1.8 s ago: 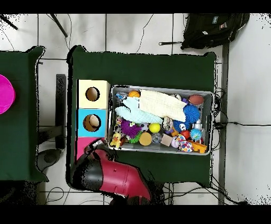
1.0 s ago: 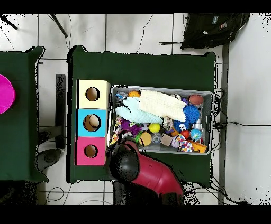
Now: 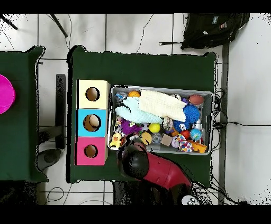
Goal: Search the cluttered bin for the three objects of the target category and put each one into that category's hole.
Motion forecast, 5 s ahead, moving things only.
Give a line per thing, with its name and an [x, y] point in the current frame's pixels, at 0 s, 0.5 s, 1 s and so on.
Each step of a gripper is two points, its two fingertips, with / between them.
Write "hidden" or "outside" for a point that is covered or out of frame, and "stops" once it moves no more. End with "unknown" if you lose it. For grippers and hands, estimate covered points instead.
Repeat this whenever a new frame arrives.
yellow plush duck: [116, 140] [116, 140] [116, 140] [116, 140] [118, 140] [120, 140] [122, 139] [122, 139] [121, 137] [119, 137] [117, 139]
gripper: [137, 135]/[141, 143] [136, 136]/[139, 143] [129, 133]/[134, 141] [120, 134]/[125, 141] [116, 135]/[121, 141] [118, 137]/[123, 143] [124, 139]/[124, 139] [123, 138]/[123, 139] [122, 137]/[122, 137] [118, 137]/[118, 137] [117, 141]/[117, 141]

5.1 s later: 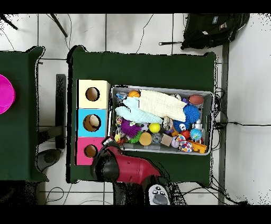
yellow plush duck: [117, 140] [117, 142] [114, 145] [111, 146] [110, 146] [111, 147] [111, 152] [111, 165] [105, 179] [100, 186] [100, 183]
gripper: [117, 141]/[117, 141] [117, 144]/[118, 144] [114, 146]/[114, 146] [111, 147]/[111, 148] [111, 146]/[111, 146] [111, 147]/[111, 147] [111, 151]/[111, 151] [112, 167]/[112, 167] [104, 183]/[104, 183] [99, 188]/[99, 188] [101, 185]/[101, 185]

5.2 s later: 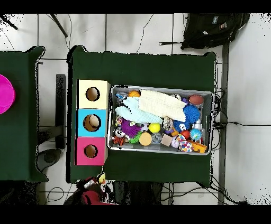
yellow plush duck: [101, 180] [99, 167] [98, 160] [98, 158] [96, 156] [95, 151] [96, 149] [94, 149] [93, 148] stops
gripper: [102, 180]/[102, 180] [100, 168]/[100, 168] [98, 161]/[98, 161] [98, 159]/[98, 159] [97, 157]/[97, 157] [98, 151]/[98, 151] [98, 148]/[98, 148] [96, 147]/[96, 147] [96, 147]/[96, 147] [96, 145]/[96, 151] [95, 144]/[96, 153]

